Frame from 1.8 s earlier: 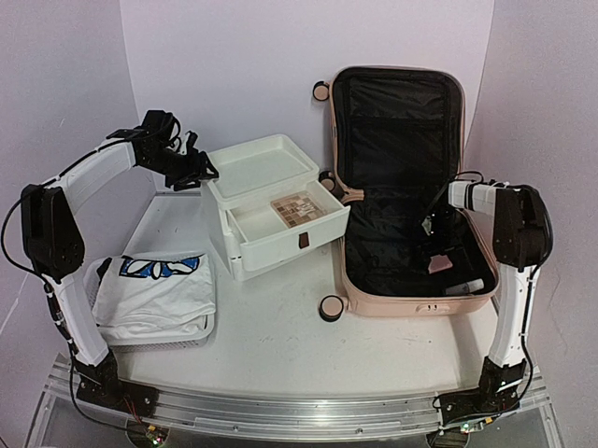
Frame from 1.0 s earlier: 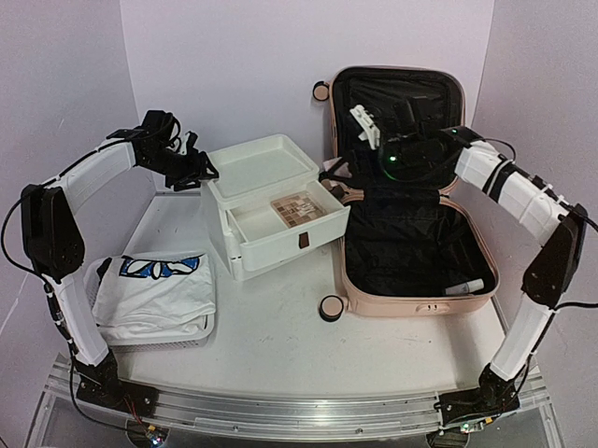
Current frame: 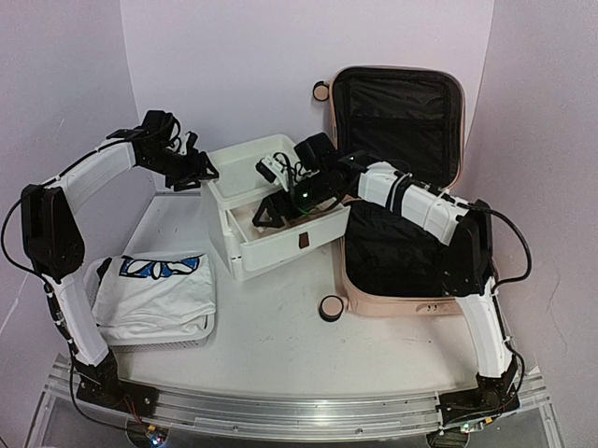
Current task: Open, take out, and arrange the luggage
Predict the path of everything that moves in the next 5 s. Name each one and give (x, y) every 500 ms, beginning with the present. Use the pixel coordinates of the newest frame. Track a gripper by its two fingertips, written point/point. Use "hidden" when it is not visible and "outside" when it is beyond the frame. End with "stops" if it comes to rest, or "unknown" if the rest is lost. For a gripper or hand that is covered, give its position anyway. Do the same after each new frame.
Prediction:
small pink compact: (266, 222) (263, 230) (263, 231) (261, 227) (254, 210) (251, 206) hidden hidden hidden hidden hidden
white drawer cabinet: (263, 205) (263, 205) (263, 205) (261, 203) (251, 191) stops
white top drawer: (288, 224) (288, 224) (288, 224) (285, 221) (271, 204) (267, 201) (262, 192) stops
white middle drawer: (273, 232) (273, 232) (273, 232) (271, 230) (264, 218) stops
white bottom drawer: (278, 258) (278, 258) (278, 258) (276, 255) (269, 241) stops
robot's right gripper: (255, 224)/(273, 215) (250, 218)/(273, 210) (304, 216)/(333, 208) (296, 247)/(311, 244) (273, 229)/(293, 227) (270, 222)/(292, 217) (252, 203)/(274, 197) (246, 202)/(272, 194) (274, 214)/(305, 208) (271, 216)/(293, 213) (265, 215)/(281, 212)

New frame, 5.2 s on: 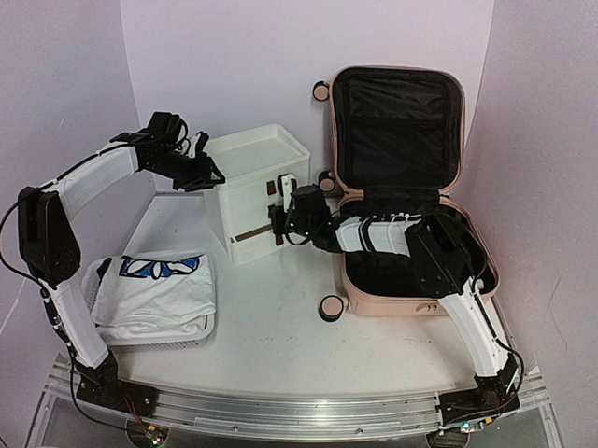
white middle drawer: (266, 216) (274, 224) (278, 227) stops
robot's left gripper: (215, 186)/(225, 183) (210, 203)/(220, 199) (208, 203)/(219, 199) (189, 200)/(213, 198) (163, 193)/(195, 180) (162, 202)/(192, 184) (158, 217)/(185, 200) (151, 223)/(176, 206) (152, 223)/(176, 206) (152, 225)/(176, 207) (155, 229)/(178, 212)
robot's right gripper: (270, 214)/(274, 214) (281, 227)/(281, 227) (286, 247)/(296, 245) (315, 240)/(346, 223) (402, 248)/(437, 242) (445, 273)/(479, 264) (471, 293)/(482, 279) (467, 297)/(470, 281) (468, 295)/(470, 282) (466, 293)/(467, 285) (441, 278)/(444, 273)

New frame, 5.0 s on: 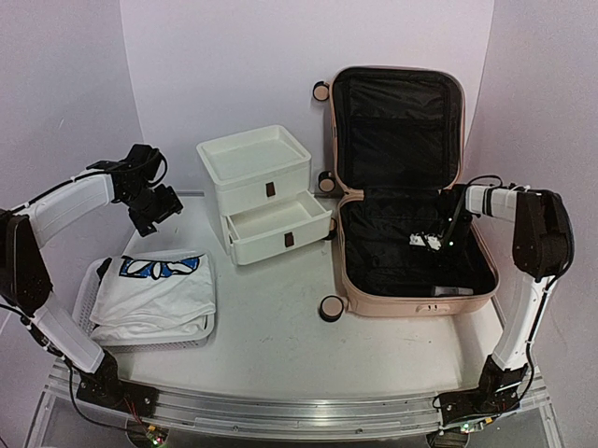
small white bottle: (453, 291) (454, 292) (454, 293) (452, 292) (440, 275) (405, 236) (362, 197) (316, 200) (291, 220) stops
robot's left gripper: (155, 229)/(178, 212) (156, 230)/(179, 213) (155, 235)/(178, 219) (155, 232)/(179, 218) (164, 216)/(188, 203) (172, 179)/(195, 166) (187, 165)/(208, 153) (194, 160)/(214, 149) (191, 175)/(212, 169) (185, 169)/(207, 164) (187, 171)/(208, 165)
robot's right gripper: (441, 278)/(444, 273) (440, 294)/(444, 285) (437, 303)/(440, 294) (434, 301)/(436, 292) (425, 273)/(429, 264) (407, 227)/(415, 222) (348, 177)/(354, 171) (287, 179)/(293, 172) (274, 221)/(284, 195) (291, 207)/(320, 187) (297, 242)/(329, 236)

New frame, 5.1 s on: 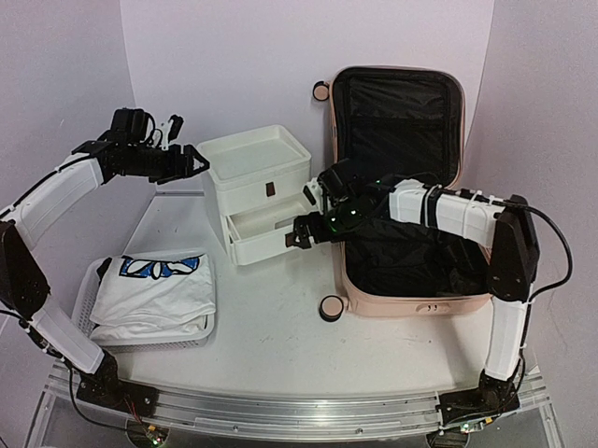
small white bottle: (292, 222) (288, 220) (282, 215) hidden hidden (276, 226) hidden hidden hidden hidden hidden
white top drawer: (264, 191) (261, 189) (257, 185) (254, 182) (254, 182) (253, 191) (255, 198) (262, 198) (270, 194) stops
white middle drawer: (278, 228) (274, 225) (268, 220) (265, 217) (265, 217) (261, 228) (264, 235) (267, 226) (272, 219) stops
white bottom drawer: (272, 240) hidden hidden hidden hidden hidden (264, 252) (270, 248) (276, 242) stops
robot's left gripper: (187, 171)/(208, 166) (187, 171)/(207, 165) (181, 171)/(202, 164) (179, 163)/(205, 155) (196, 158)/(215, 156) (200, 158)/(209, 157) (199, 169)/(207, 166) (207, 169)/(214, 165) (212, 173)/(223, 167) (208, 174)/(231, 163) (189, 157)/(213, 151)
robot's right gripper: (292, 243)/(325, 238) (278, 246)/(310, 242) (267, 234)/(298, 229) (271, 240)/(302, 235) (299, 238)/(333, 228) (295, 250)/(329, 237) (282, 242)/(317, 235) (283, 220)/(317, 214) (291, 212)/(323, 206) (291, 224)/(323, 220) (278, 218)/(311, 214)

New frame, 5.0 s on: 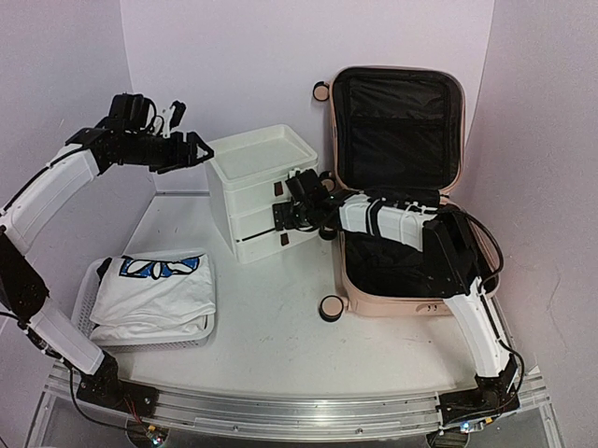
robot's left gripper: (189, 160)/(213, 154) (182, 164)/(206, 161) (182, 161)/(205, 159) (179, 164)/(202, 160) (178, 164)/(200, 159) (178, 163)/(200, 157) (177, 165)/(198, 158) (178, 168)/(199, 160) stops
robot's right gripper: (277, 217)/(310, 213) (276, 232)/(308, 226) (277, 243)/(301, 236) (275, 243)/(293, 238) (277, 240)/(289, 237) (282, 238)/(282, 238) (286, 245)/(286, 245) (287, 256)/(295, 253) (279, 247)/(293, 243) (278, 244)/(285, 242) (278, 244)/(278, 243)

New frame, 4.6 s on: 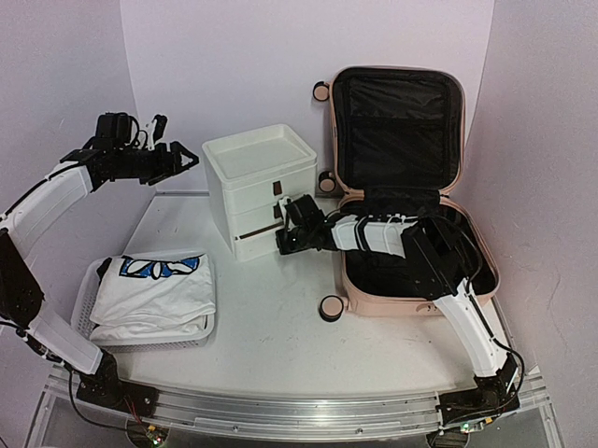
white bottom drawer: (276, 238) (272, 237) (274, 239) (279, 247) (284, 252) stops
robot's left gripper: (177, 169)/(197, 160) (178, 170)/(198, 161) (177, 170)/(197, 161) (178, 170)/(197, 161) (178, 170)/(198, 161) (176, 173)/(197, 166) (162, 176)/(191, 167) (161, 199)/(190, 185) (152, 220)/(181, 204) (148, 218)/(179, 203) (145, 221)/(176, 207)
robot's right gripper: (279, 244)/(284, 242) (278, 244)/(278, 244) (279, 248)/(279, 248) (292, 266)/(292, 266) (299, 272)/(301, 271) (318, 262)/(340, 252) (409, 249)/(439, 242) (418, 267)/(440, 257) (435, 289)/(445, 280) (449, 304)/(454, 291) (447, 303)/(449, 295)

